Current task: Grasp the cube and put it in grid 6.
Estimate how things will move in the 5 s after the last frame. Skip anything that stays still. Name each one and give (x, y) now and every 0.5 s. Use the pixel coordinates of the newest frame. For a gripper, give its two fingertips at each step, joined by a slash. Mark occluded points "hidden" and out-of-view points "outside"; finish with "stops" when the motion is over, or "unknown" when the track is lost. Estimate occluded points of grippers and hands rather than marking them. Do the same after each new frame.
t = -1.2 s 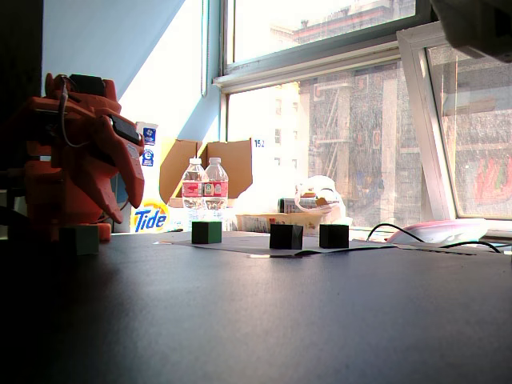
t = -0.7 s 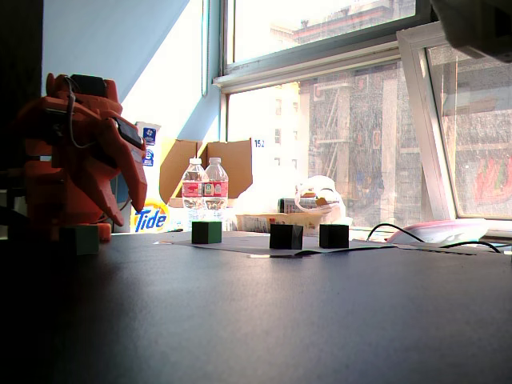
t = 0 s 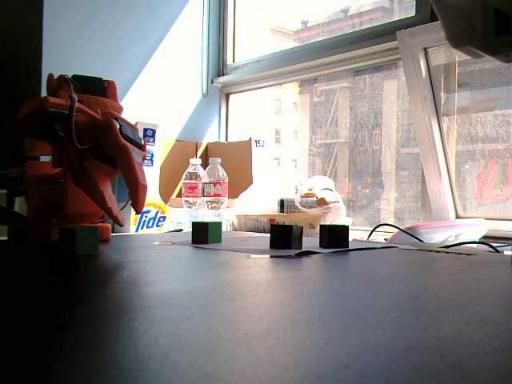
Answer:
green cube: (79, 241) (79, 241) (79, 241) (79, 241) (79, 241) (79, 241) (80, 235) (101, 209) (187, 198) (228, 215) (231, 235)
orange gripper: (122, 226)/(139, 213) (122, 226)/(132, 216) (122, 220)/(126, 214) (107, 212)/(120, 204) (69, 216)/(103, 203) (52, 230)/(99, 217) (58, 246)/(105, 237) (84, 222)/(118, 217) (175, 209)/(203, 206) (215, 225)/(242, 226) (216, 242)/(255, 242)

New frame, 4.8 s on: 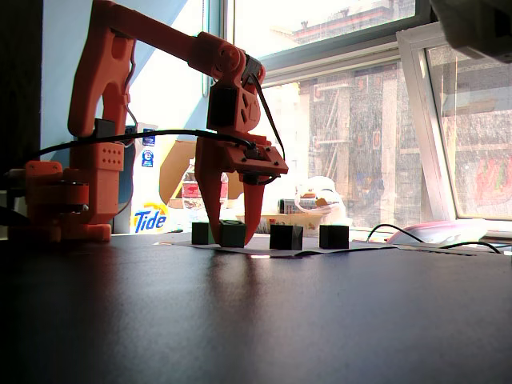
orange gripper: (218, 243)/(245, 245) (213, 241)/(270, 238) (177, 188)/(256, 156) (115, 203)/(152, 186) (86, 232)/(91, 232) (101, 227)/(105, 225) (110, 222)/(113, 218) stops

